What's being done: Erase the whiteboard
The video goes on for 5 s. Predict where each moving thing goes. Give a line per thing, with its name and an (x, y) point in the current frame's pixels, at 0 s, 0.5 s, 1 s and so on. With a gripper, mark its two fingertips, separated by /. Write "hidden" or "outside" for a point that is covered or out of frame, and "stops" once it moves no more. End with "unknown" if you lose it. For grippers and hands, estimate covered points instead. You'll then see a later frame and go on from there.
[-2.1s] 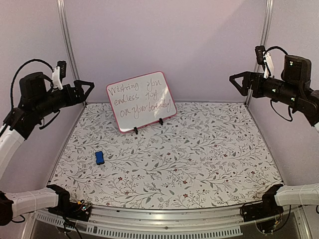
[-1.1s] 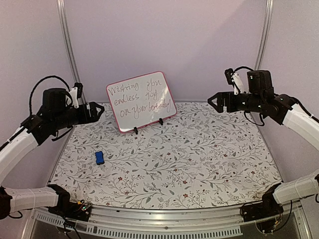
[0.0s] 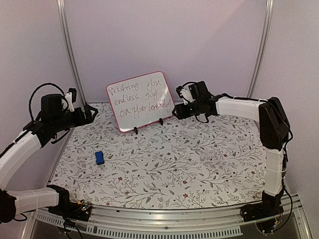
pink-framed whiteboard: (142, 102) (142, 102) (142, 102) (142, 102) (142, 102) (142, 102) (142, 102) (147, 105) (158, 111) (172, 117) (175, 119)
robot's left gripper: (81, 115)/(97, 111) (80, 115)/(96, 111) (80, 115)/(96, 111) (80, 115)/(95, 111) (79, 116)/(95, 111) (79, 116)/(95, 111) (79, 116)/(94, 111) (79, 115)/(94, 111) (77, 121)/(93, 113) (83, 142)/(98, 133) (84, 151)/(99, 141)
robot's right gripper: (172, 113)/(181, 111) (164, 117)/(171, 114) (160, 119)/(167, 116) (159, 122)/(165, 120) (159, 122)/(163, 121) (159, 122)/(162, 121) (160, 122)/(161, 121) (164, 126)/(166, 125) (177, 135)/(179, 134) (190, 145)/(192, 145) (192, 146)/(194, 146)

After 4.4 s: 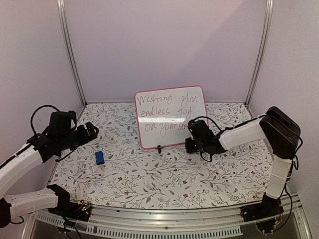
pink-framed whiteboard: (171, 117) (175, 118) (177, 120) stops
blue eraser: (100, 158) (100, 158) (100, 158) (100, 158) (104, 159) (122, 164) (133, 168) (135, 169) (139, 170) hidden hidden
robot's left gripper: (82, 139)/(98, 130) (84, 151)/(99, 140) (86, 153)/(101, 143) (89, 155)/(104, 146) (99, 155)/(111, 148) (125, 158)/(137, 152) (128, 162)/(142, 156) (133, 164)/(147, 159) (129, 161)/(144, 155) (133, 172)/(149, 171) (150, 175)/(168, 176)
robot's right gripper: (189, 144)/(191, 144) (192, 146)/(194, 146) (193, 148)/(195, 148) (189, 149)/(200, 148) (185, 145)/(200, 143) (177, 136)/(194, 134) (175, 135)/(194, 132) (175, 128)/(195, 126) (172, 132)/(192, 130) (170, 136)/(190, 133) (176, 135)/(196, 132)

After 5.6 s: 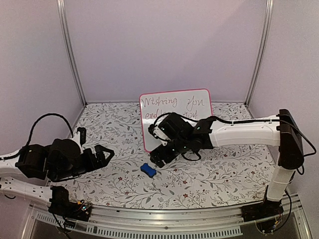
blue eraser: (148, 170) hidden hidden hidden hidden hidden hidden (193, 121) (198, 117) stops
robot's left gripper: (97, 160)/(114, 153) (91, 151)/(110, 147) (94, 142)/(113, 141) (96, 139)/(114, 138) (95, 139)/(113, 138) (97, 141)/(116, 141) (108, 136)/(127, 138) (127, 126)/(142, 128) (134, 110)/(142, 112) (134, 108)/(139, 108) (139, 110)/(141, 110)
robot's right gripper: (152, 160)/(168, 147) (142, 168)/(155, 155) (141, 176)/(150, 166) (143, 172)/(151, 165) (145, 171)/(151, 165) (145, 168)/(149, 165) (162, 148)/(166, 145) (193, 124)/(197, 121) (197, 121)/(202, 119) stops

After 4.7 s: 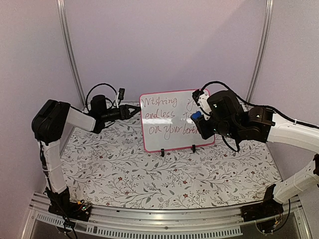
pink-framed whiteboard: (177, 120) (177, 120) (177, 121) (176, 124) (175, 126) (173, 128) (172, 130) stops
blue eraser: (196, 117) (197, 116) (197, 116) (196, 116) (195, 116) (194, 117) (191, 114) (177, 111) (164, 110) (155, 111) (153, 111)
robot's left gripper: (137, 109)/(140, 109) (142, 111)/(143, 111) (144, 112)/(144, 112) (145, 123)/(145, 123) (145, 128)/(145, 127) (143, 133)/(144, 133) (141, 136)/(144, 136) (125, 119)/(134, 117) (126, 117)/(132, 115) (125, 118)/(129, 115) (129, 114)/(132, 110)
robot's right gripper: (196, 121)/(200, 118) (197, 120)/(201, 117) (197, 120)/(201, 117) (196, 120)/(201, 117) (195, 120)/(200, 118) (194, 121)/(198, 119) (192, 119)/(197, 117) (177, 118)/(181, 115) (163, 113)/(167, 109) (153, 115)/(156, 111) (150, 111)/(154, 107)

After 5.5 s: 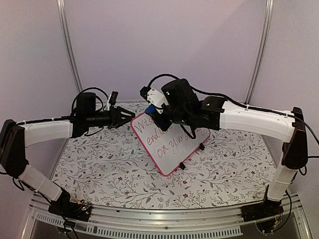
blue eraser: (151, 111) (149, 114) (145, 120) (140, 124) (139, 124) (138, 124) (139, 126) (140, 129) (141, 132) (143, 134) (143, 133)
robot's right gripper: (151, 115)/(155, 111) (150, 117)/(153, 113) (145, 125)/(148, 121) (142, 127)/(145, 123) (142, 129)/(145, 125) (140, 127)/(143, 123) (140, 128)/(144, 124) (141, 130)/(144, 127) (144, 134)/(147, 131) (147, 137)/(150, 133) (147, 136)/(150, 132)

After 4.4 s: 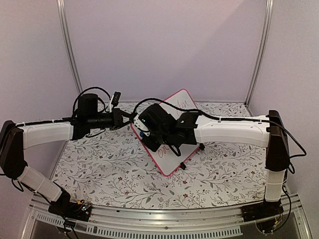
blue eraser: (143, 134) (144, 134) (143, 129) (141, 124) (141, 124) (143, 127) (144, 131) (146, 133) (147, 129) (147, 124) (146, 120)
robot's right gripper: (147, 137)/(150, 133) (147, 136)/(150, 132) (146, 131)/(149, 127) (145, 127)/(148, 123) (144, 125)/(147, 121) (145, 130)/(149, 127) (147, 135)/(150, 131) (150, 139)/(153, 135) (151, 133)/(154, 129) (149, 129)/(152, 125) (148, 123)/(152, 119)

